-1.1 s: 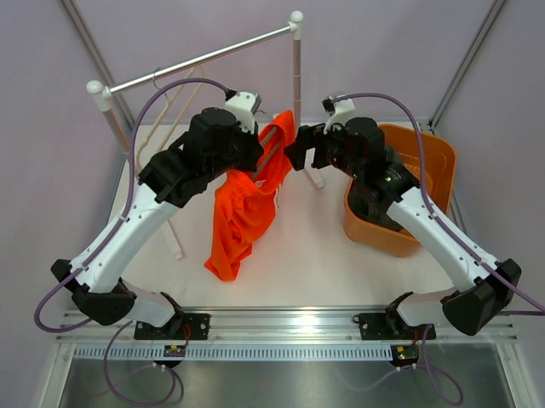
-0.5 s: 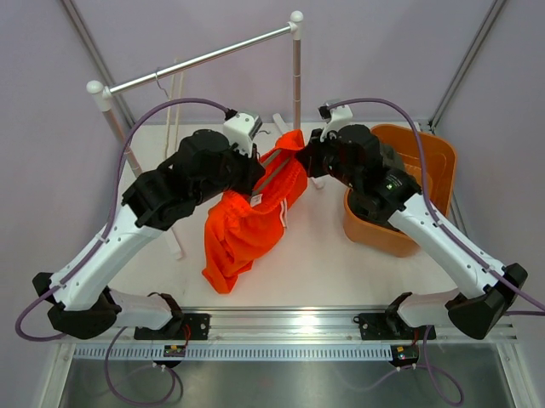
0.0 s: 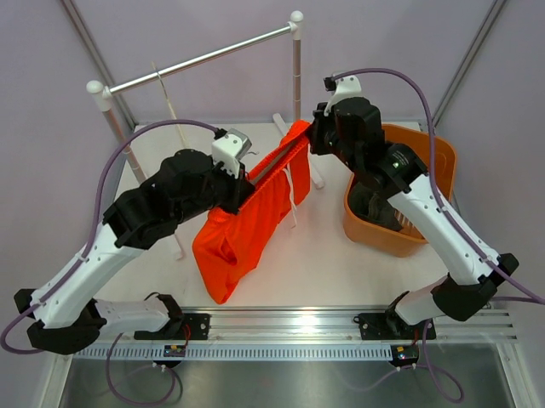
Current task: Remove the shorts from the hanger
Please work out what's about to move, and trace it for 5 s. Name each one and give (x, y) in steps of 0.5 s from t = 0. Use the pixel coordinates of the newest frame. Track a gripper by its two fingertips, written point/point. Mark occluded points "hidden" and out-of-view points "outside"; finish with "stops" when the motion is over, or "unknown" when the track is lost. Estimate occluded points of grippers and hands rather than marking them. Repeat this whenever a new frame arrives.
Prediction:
orange shorts: (250, 212) (240, 221) (247, 226) (263, 229) (279, 212) (305, 212) (319, 188) (436, 100) (452, 126) (388, 157) (395, 183)
grey hanger: (254, 182) (241, 182) (257, 168) (286, 142) (284, 95) (278, 64) (259, 90) (253, 148) (246, 158) (246, 160) (251, 163)
robot's left gripper: (254, 188)/(254, 188) (238, 189)/(238, 189) (248, 177)/(248, 177) (282, 139)/(282, 139) (288, 90)/(289, 90) (275, 52)/(275, 52) (257, 89)/(257, 89) (251, 148)/(251, 148) (244, 154)/(244, 154) (245, 157)/(245, 157) (255, 158)/(255, 158)
robot's right gripper: (310, 130)/(310, 130) (301, 144)/(301, 144) (302, 160)/(302, 160) (308, 169)/(308, 169) (329, 166)/(329, 166) (330, 145)/(330, 145) (348, 105)/(348, 105) (525, 7)/(525, 7) (476, 28)/(476, 28) (474, 44)/(474, 44) (433, 121)/(433, 121)

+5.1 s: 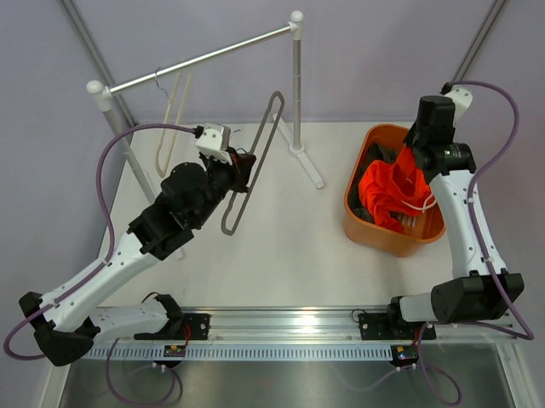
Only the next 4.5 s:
orange shorts: (397, 189) (399, 199) (404, 204) stops
grey hanger: (252, 163) (254, 147) (231, 117) (221, 108) (214, 102) (217, 102) (215, 105) (216, 105) (219, 101) (221, 99)
robot's left gripper: (254, 156)/(254, 156) (259, 138)/(259, 138) (233, 104)/(233, 104) (226, 94)/(226, 94) (216, 82)/(216, 82) (218, 87)/(218, 87) (215, 94)/(220, 93) (208, 94)/(223, 92) (243, 144)/(259, 150) (241, 180)/(257, 189)
robot's right gripper: (418, 136)/(420, 136) (395, 145)/(420, 158) (407, 127)/(436, 142) (400, 131)/(428, 144) (396, 131)/(423, 144) (392, 134)/(418, 146) (392, 134)/(418, 147) (390, 134)/(417, 147) (384, 136)/(413, 146) (379, 140)/(408, 149)

